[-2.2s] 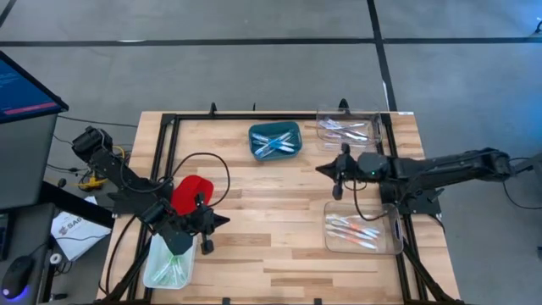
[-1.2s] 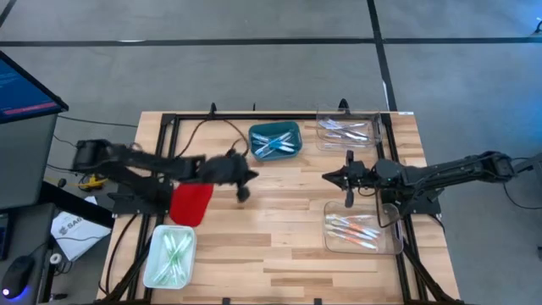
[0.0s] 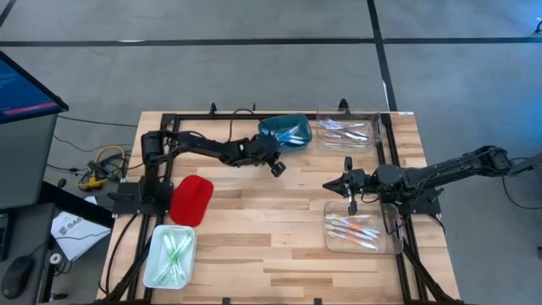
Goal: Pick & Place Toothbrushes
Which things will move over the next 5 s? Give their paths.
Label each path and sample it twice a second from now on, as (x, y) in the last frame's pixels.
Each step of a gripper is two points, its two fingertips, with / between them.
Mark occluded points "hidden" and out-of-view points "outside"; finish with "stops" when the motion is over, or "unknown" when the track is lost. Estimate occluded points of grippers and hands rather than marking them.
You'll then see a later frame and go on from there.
robot's left gripper: (279, 153)/(279, 153) (276, 145)/(276, 145) (282, 160)/(282, 160) (271, 183)/(271, 183) (265, 209)/(265, 209) (264, 212)/(264, 212) (264, 209)/(264, 209) (263, 210)/(263, 210) (262, 207)/(262, 207) (242, 197)/(242, 197) (225, 191)/(225, 191)
robot's right gripper: (322, 186)/(322, 186) (322, 186)/(322, 186) (323, 185)/(323, 185) (331, 177)/(331, 177) (341, 175)/(341, 175) stops

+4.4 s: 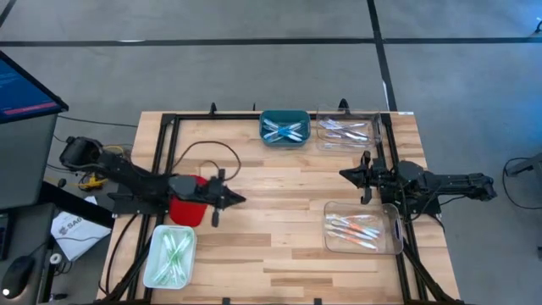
robot's left gripper: (248, 200)/(248, 201) (226, 191)/(226, 191) (218, 186)/(218, 186) (211, 181)/(211, 181) (214, 186)/(214, 186) (217, 188)/(217, 188) stops

